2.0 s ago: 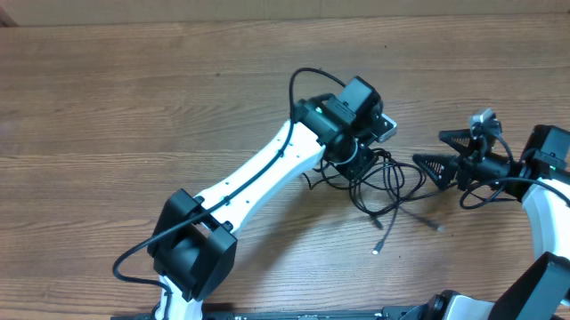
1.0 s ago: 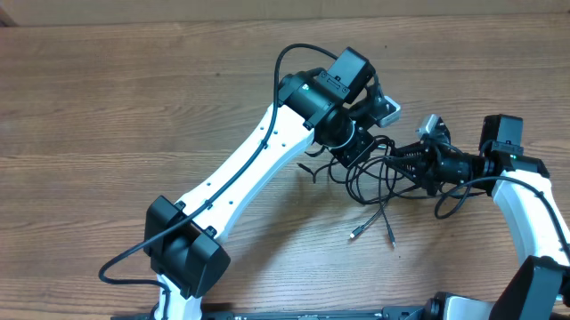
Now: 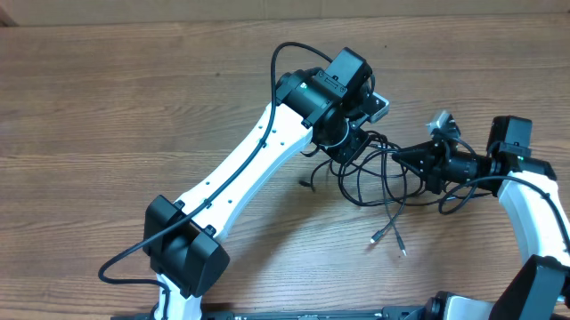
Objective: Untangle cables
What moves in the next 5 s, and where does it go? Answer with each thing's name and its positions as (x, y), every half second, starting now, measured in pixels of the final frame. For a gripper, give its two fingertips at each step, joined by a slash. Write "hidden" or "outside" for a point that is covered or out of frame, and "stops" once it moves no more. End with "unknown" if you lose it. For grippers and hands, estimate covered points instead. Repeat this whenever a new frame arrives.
black cable with slim silver plug: (379, 173) (353, 163) (372, 170) (373, 168) (374, 167) (378, 166) (385, 165) (386, 165) (391, 165) (398, 164) (400, 164)
black cable with large USB plug: (382, 182) (358, 169) (373, 179) (373, 177) (374, 176) (377, 175) (386, 172) (386, 172) (391, 171) (400, 169) (401, 169)
thin black USB cable: (367, 179) (341, 165) (359, 174) (361, 172) (362, 171) (365, 169) (371, 168) (371, 168) (375, 169) (382, 168) (384, 168)
robot's left gripper: (353, 153)/(353, 153) (341, 147)/(341, 147) (356, 157)/(356, 157) (362, 158)/(362, 158) (365, 158)/(365, 158) (369, 160)/(369, 160) (375, 156)/(376, 156) (374, 151)/(374, 152) (366, 146)/(367, 146) (355, 142)/(355, 143) (349, 138)/(349, 138)
robot's right gripper: (396, 155)/(396, 155) (406, 154)/(407, 153) (396, 167)/(416, 140) (398, 163)/(412, 143) (403, 156)/(407, 150) (398, 163)/(411, 144) (403, 153)/(403, 153) (405, 153)/(405, 153) (418, 147)/(418, 147) (432, 150)/(432, 150) (432, 149)/(432, 149)

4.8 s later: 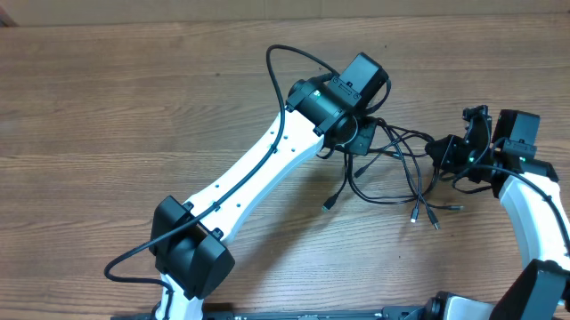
black cable with slim silver plug: (399, 164) (401, 164) (432, 154) (433, 151) (454, 128) (465, 107) (444, 110) (428, 111) (416, 111) (396, 110) (368, 103)
black cable with large USB plug: (401, 169) (402, 169) (422, 162) (425, 157) (448, 130) (460, 107) (438, 112) (423, 114) (412, 116) (397, 114) (376, 109)
thin black USB cable: (383, 168) (385, 168) (405, 150) (408, 148) (436, 131) (452, 117) (429, 121) (414, 124) (403, 123) (386, 121) (364, 112)
robot's left gripper: (351, 140)/(351, 140) (349, 138)/(349, 138) (311, 123)/(324, 123) (305, 123)/(331, 123) (308, 119)/(344, 119) (331, 110)/(376, 109) (343, 101)/(381, 110) (357, 90)/(393, 106) (327, 71)/(370, 86) (315, 78)/(347, 87) (277, 87)/(286, 88)
robot's right gripper: (432, 149)/(432, 150) (433, 149)/(433, 150) (466, 157)/(466, 157) (465, 155)/(465, 155) (514, 90)/(514, 90) (498, 83)/(498, 83) (476, 86)/(476, 86) (459, 89)/(459, 89) (447, 97)/(447, 97) (444, 101)/(444, 101) (442, 102)/(442, 102)

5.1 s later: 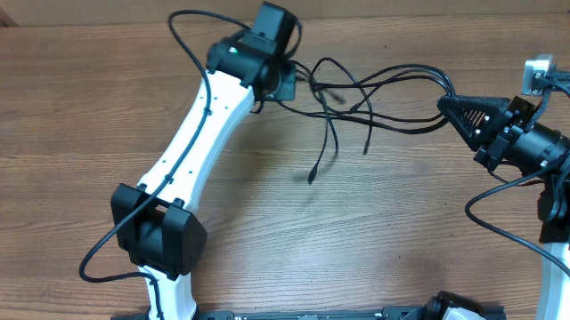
black cable with slim silver plug: (361, 100) (365, 102) (325, 113) (324, 110) (330, 113) (342, 120) (340, 87) (329, 91) (327, 86) (333, 94) (336, 100)
black cable with large USB plug: (371, 107) (380, 112) (338, 126) (338, 126) (339, 127) (344, 132) (339, 109) (326, 131) (323, 129) (323, 136) (327, 146)
thin black USB cable: (360, 108) (365, 115) (328, 123) (327, 123) (329, 123) (332, 129) (333, 110) (320, 132) (316, 130) (316, 140) (319, 149)
robot's left gripper: (273, 87)/(275, 87) (275, 87)/(275, 87) (274, 87)/(274, 87) (274, 87)/(274, 87) (288, 87)/(289, 87) (335, 95)/(335, 95) (343, 53)/(343, 53) (327, 46)/(327, 46) (330, 44)/(330, 44) (345, 56)/(346, 57) (348, 56)/(349, 56)
robot's right gripper: (442, 101)/(442, 101) (463, 108)/(464, 108) (497, 140)/(501, 142) (465, 133)/(492, 147) (428, 122)/(461, 131) (379, 126)/(410, 120) (377, 127)/(410, 119) (372, 124)/(402, 110) (348, 151)/(363, 113) (341, 139)/(347, 113) (338, 141)/(347, 103)

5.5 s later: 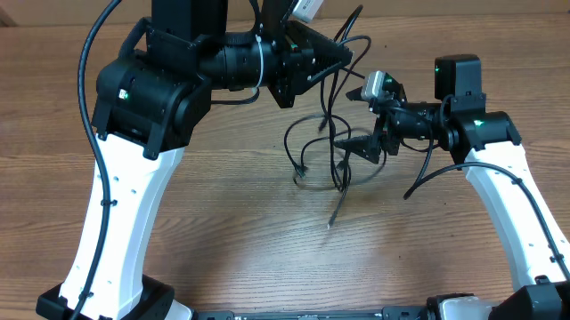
black cable with slim silver plug: (338, 105) (336, 100) (321, 98) (273, 114) (256, 133) (259, 140) (260, 138) stops
black cable with large USB plug: (331, 156) (324, 152) (325, 148) (322, 146) stops
thin black USB cable: (322, 157) (317, 157) (315, 151) (306, 146) (295, 140) (289, 136) stops
robot's left gripper: (349, 57)/(349, 57) (349, 52)/(349, 52) (324, 28)/(324, 28) (250, 33)/(250, 33) (192, 41)/(249, 46) (199, 59)/(256, 66) (168, 62)/(222, 60) (169, 73)/(219, 69) stops
robot's right gripper: (337, 141)/(346, 98) (340, 143)/(346, 114) (353, 154)/(366, 128) (356, 152)/(376, 130) (354, 151)/(378, 130) (337, 156)/(357, 134) (330, 156)/(348, 136) (284, 162)/(311, 138) (259, 184)/(286, 163) (252, 195)/(269, 180) (251, 193)/(261, 184)

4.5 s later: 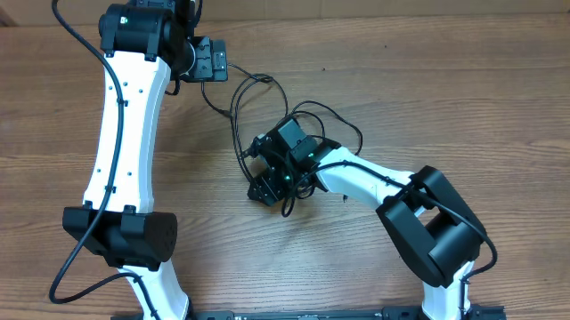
black cable with slim silver plug: (260, 136) (260, 136) (260, 135) (275, 116) (339, 98) (408, 76) (429, 89) (497, 105) (524, 132) (540, 147) (541, 142)
black cable with large USB plug: (321, 145) (321, 145) (321, 145) (319, 141) (320, 128) (333, 137) stops
thin black USB cable: (287, 135) (287, 135) (287, 135) (280, 129) (280, 120) (297, 135) stops
robot's right gripper: (252, 195)/(269, 180) (251, 193)/(261, 184) (258, 184)/(258, 184) (286, 127)/(286, 127) (363, 49)/(363, 49) outside outside outside outside outside outside

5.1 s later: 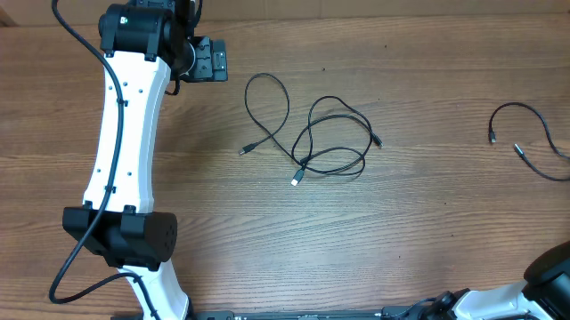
black cable with slim silver plug: (541, 140) (538, 124) stops
black cable with large USB plug: (333, 137) (333, 137) (333, 137) (333, 137) (333, 137) (333, 137) (334, 144) (331, 133) (345, 76) (397, 67) (459, 80)
robot's right gripper: outside outside (422, 71)/(451, 89) (321, 114)/(355, 118) (304, 127)/(341, 127) (299, 122)/(334, 123) (311, 144)/(311, 144) (323, 95)/(323, 95) (376, 26)/(376, 26) outside outside

